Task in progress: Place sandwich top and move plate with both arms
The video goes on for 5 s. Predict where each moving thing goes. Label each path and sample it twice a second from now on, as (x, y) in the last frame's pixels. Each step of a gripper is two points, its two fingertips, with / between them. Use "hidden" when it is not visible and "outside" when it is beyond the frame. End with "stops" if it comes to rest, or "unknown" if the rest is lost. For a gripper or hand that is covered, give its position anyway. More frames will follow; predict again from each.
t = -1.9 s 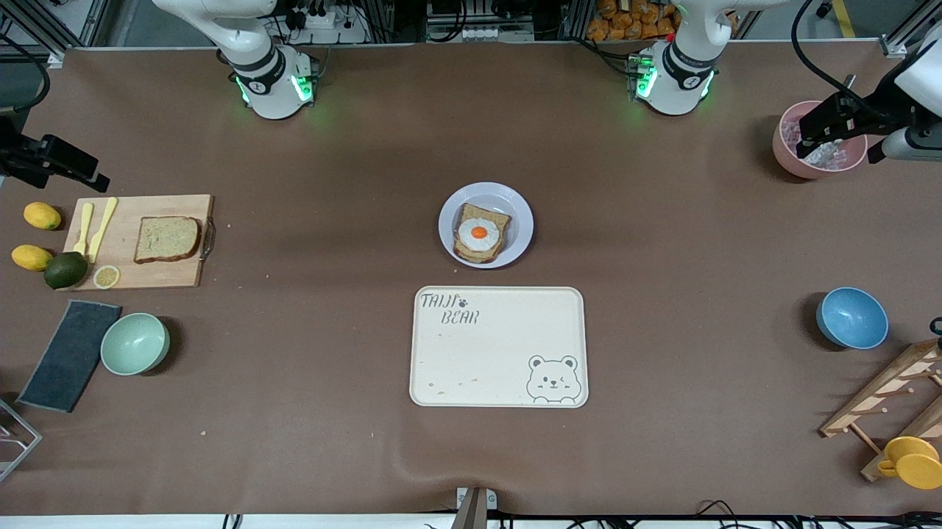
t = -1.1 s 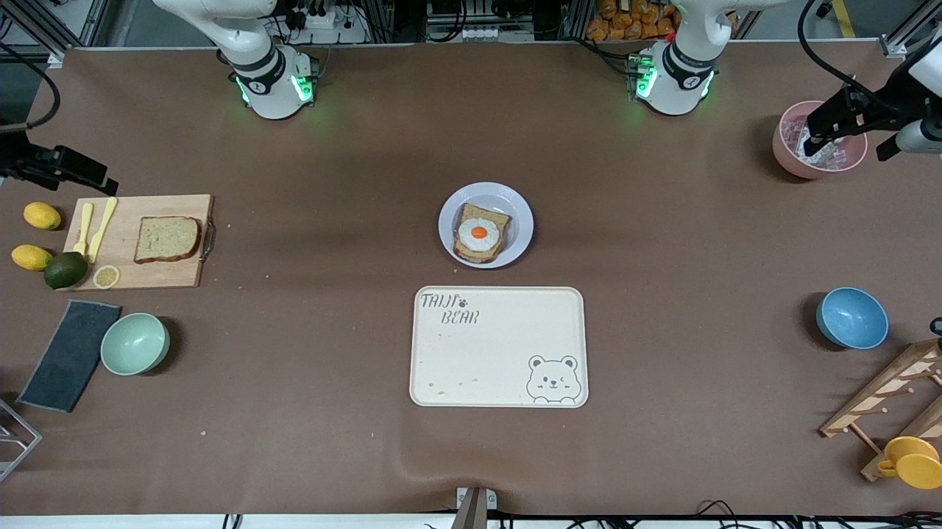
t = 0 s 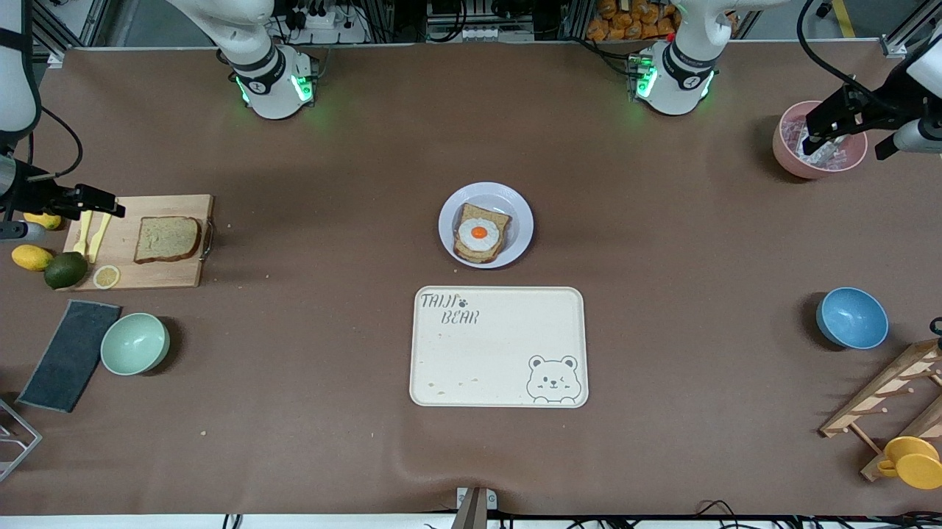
plain bread slice: (168, 238) (168, 238) (168, 238) (168, 238) (168, 238) (168, 238) (176, 238) (197, 234) (249, 224) (318, 214) (380, 214)
robot's right gripper: (80, 216)/(121, 213) (88, 241)/(123, 235) (113, 249)/(135, 243) (124, 248)/(143, 243) (128, 246)/(144, 242) (138, 245)/(142, 243) (142, 244)/(143, 244) (160, 242)/(160, 242) (215, 232)/(216, 231) (292, 223)/(293, 222) (351, 224)/(352, 223)

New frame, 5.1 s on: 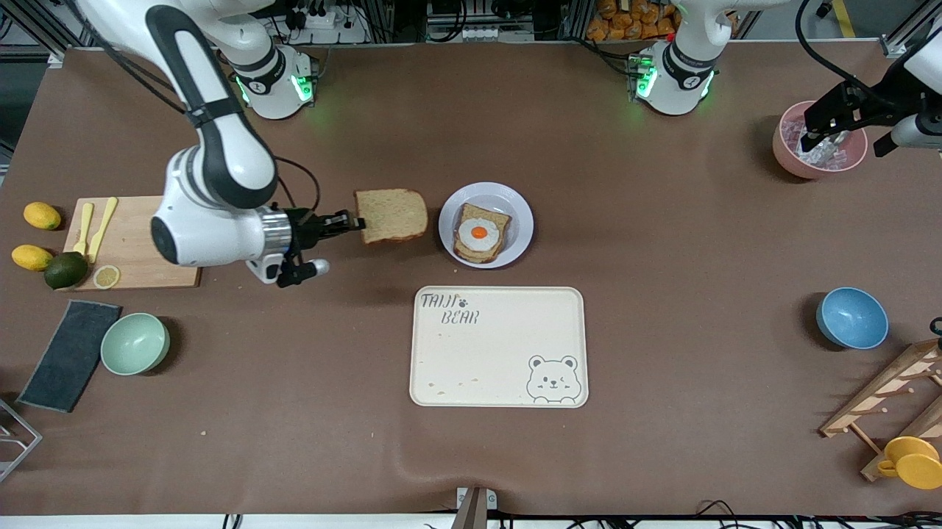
plain bread slice: (390, 215) (446, 213) (456, 217) (466, 221) (475, 225) stops
robot's left gripper: (805, 147)/(872, 151) (806, 146)/(872, 150) (806, 146)/(872, 150) (805, 146)/(871, 150) (794, 148)/(858, 153) (770, 159)/(823, 166) (735, 174)/(776, 186) (680, 192)/(707, 211) (631, 205)/(654, 223) (582, 221)/(602, 237) (568, 230)/(583, 247)
robot's right gripper: (364, 223)/(365, 222) (421, 218)/(423, 218) (442, 229)/(443, 228) (450, 228)/(453, 227) (435, 233)/(462, 230) (373, 257)/(406, 253) (290, 269)/(330, 266) (182, 285)/(225, 281) (47, 272)/(97, 262) (30, 161)/(90, 155) (10, 150)/(74, 148)

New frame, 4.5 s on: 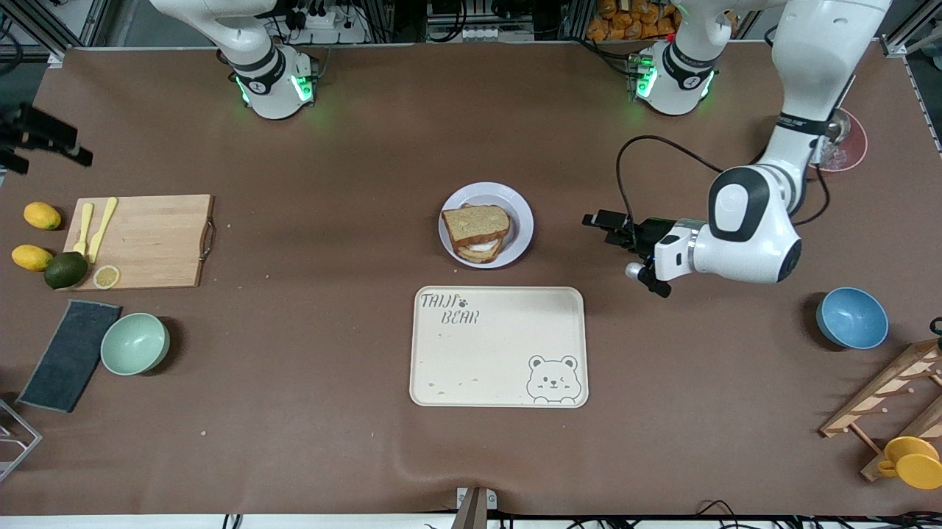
plain bread slice: (475, 226) (475, 226) (475, 226) (475, 226) (475, 226) (475, 225) (475, 211) (480, 218) (488, 225) (498, 234) (518, 255)
white round plate: (486, 225) (486, 225) (486, 225) (486, 225) (486, 225) (486, 224) (484, 221) (486, 226) (495, 233) (505, 242) (525, 261)
toast with fried egg: (480, 234) (480, 234) (480, 234) (480, 234) (480, 234) (480, 233) (479, 227) (481, 232) (491, 241) (501, 251) (522, 273)
robot's left gripper: (585, 220)/(606, 236) (570, 230)/(585, 247) (547, 233)/(561, 249) (525, 218)/(540, 234) (519, 211)/(532, 228) (515, 212)/(524, 224) (517, 216)/(518, 218) (519, 219)/(520, 221) (528, 227)/(528, 228) (540, 232)/(541, 233) (561, 249)/(561, 250)
robot's right gripper: (30, 170)/(89, 163) (12, 147)/(76, 145) (10, 171)/(72, 171) (17, 178)/(78, 179) (18, 178)/(79, 178) (22, 173)/(82, 174) (24, 170)/(83, 174) stops

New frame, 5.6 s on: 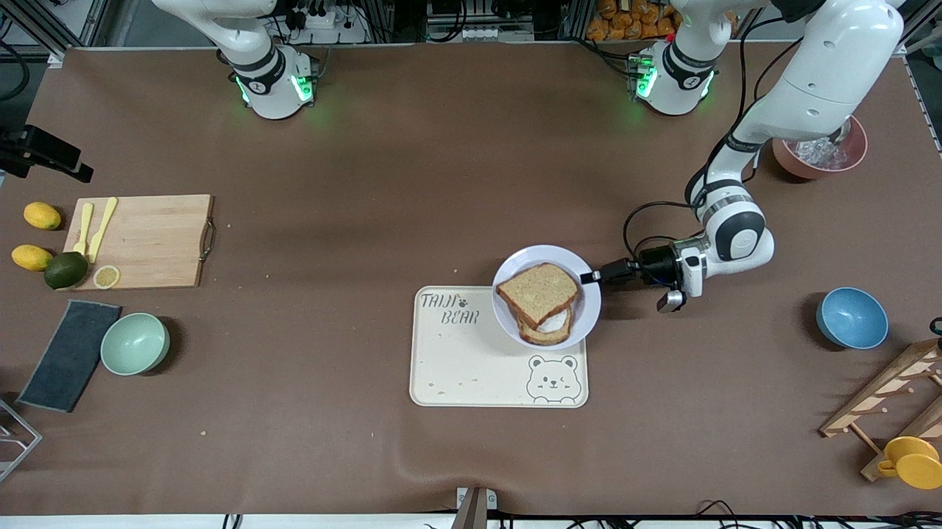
plain bread slice: (537, 294) (526, 328) (511, 336) (503, 340) (502, 341) (501, 344) (503, 344) stops
white round plate: (546, 297) (536, 330) (521, 338) (513, 341) (512, 342) (512, 345) (515, 347) (520, 348) stops
toast with fried egg: (545, 310) (538, 343) (523, 352) (515, 356) (514, 357) (514, 360) stops
robot's left gripper: (581, 282)/(581, 282) (569, 308)/(569, 309) (553, 317)/(553, 318) (544, 320)/(544, 320) (544, 321)/(544, 321) (544, 321)/(545, 322) (548, 320)/(550, 326) (556, 320)/(558, 328) (573, 320)/(575, 327) (594, 314)/(606, 321) (670, 311)/(697, 320)

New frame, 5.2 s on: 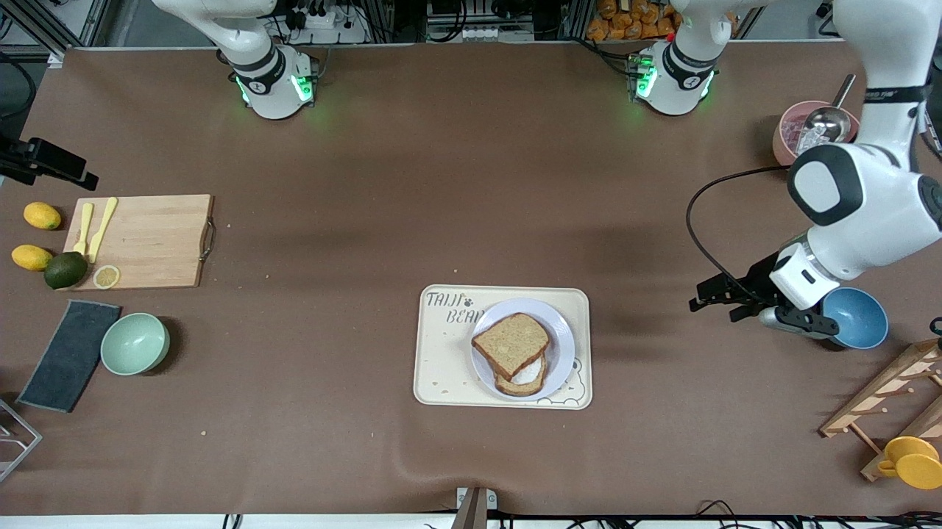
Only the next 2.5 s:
robot's left gripper: (692, 308)/(728, 318) (726, 277)/(774, 287) (774, 207)/(832, 213) (775, 177)/(845, 180) (769, 173)/(835, 185) (770, 180)/(834, 187)

